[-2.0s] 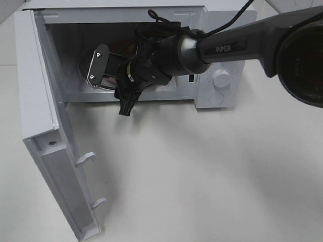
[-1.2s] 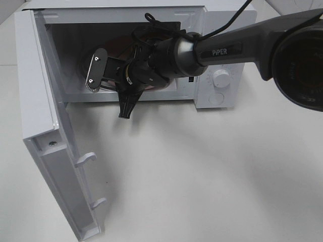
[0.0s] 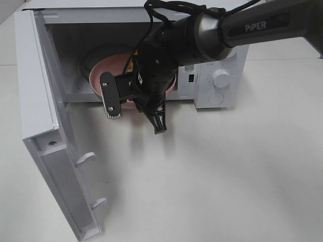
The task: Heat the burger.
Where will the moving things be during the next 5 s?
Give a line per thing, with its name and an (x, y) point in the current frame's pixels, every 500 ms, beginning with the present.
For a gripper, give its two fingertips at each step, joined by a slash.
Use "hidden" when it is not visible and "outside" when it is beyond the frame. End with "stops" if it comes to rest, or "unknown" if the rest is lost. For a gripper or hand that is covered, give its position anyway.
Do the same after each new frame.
pink plate: (132, 80) (129, 90) (147, 108) (180, 128) (218, 148) (259, 152) (284, 147) (287, 141) stops
burger: (149, 60) (149, 69) (166, 84) (199, 104) (237, 125) (280, 132) (305, 132) (308, 131) stops
right gripper: (160, 132)/(145, 108) (176, 141)/(156, 117) (209, 157)/(183, 134) (256, 190)/(225, 163) (305, 229)/(272, 196) (322, 235)/(296, 196) (322, 226)/(302, 186) (320, 220)/(302, 182) (316, 199)/(299, 165) (312, 167)/(290, 149) (317, 150)/(297, 139)

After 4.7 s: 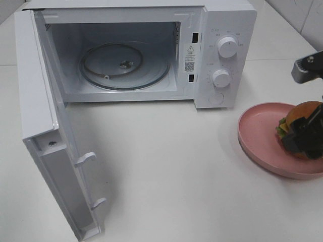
white microwave door: (51, 118) (51, 118) (51, 118) (51, 118) (51, 118) (51, 118) (51, 118) (66, 113) (85, 106) (107, 88) (117, 74)
left gripper: outside outside outside outside outside outside outside outside (57, 98)/(50, 76) (72, 78)/(63, 59) (115, 81)/(105, 62)
right gripper: (311, 156)/(287, 144) (320, 147)/(303, 136) outside outside outside outside outside outside outside outside outside

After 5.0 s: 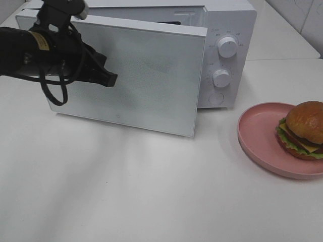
white microwave door: (117, 74) (118, 68) (118, 63) stops
left gripper: (115, 81)/(105, 62) (146, 80)/(136, 61) (179, 78)/(167, 59) (198, 78)/(185, 60) (174, 78)/(159, 67) (143, 70)/(123, 72) outside outside outside outside outside

